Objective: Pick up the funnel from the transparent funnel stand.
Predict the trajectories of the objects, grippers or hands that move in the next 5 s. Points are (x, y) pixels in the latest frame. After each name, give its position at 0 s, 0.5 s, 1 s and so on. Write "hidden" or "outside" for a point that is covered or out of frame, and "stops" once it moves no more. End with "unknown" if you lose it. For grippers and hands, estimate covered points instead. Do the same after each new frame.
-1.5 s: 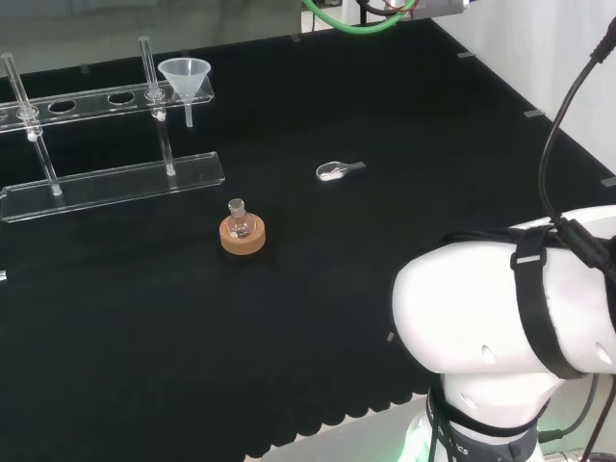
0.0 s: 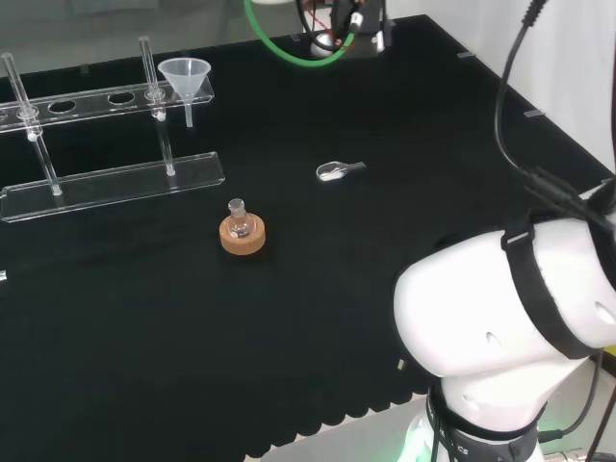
translucent plastic funnel: (186, 85) (186, 85) (186, 85) (186, 85) (186, 85) (185, 87) (184, 92) (183, 98) (180, 86) (177, 57) (176, 20)
robot's hand: outside outside outside outside (177, 17) (164, 40) (156, 66) (160, 71) (171, 86) (165, 50) outside

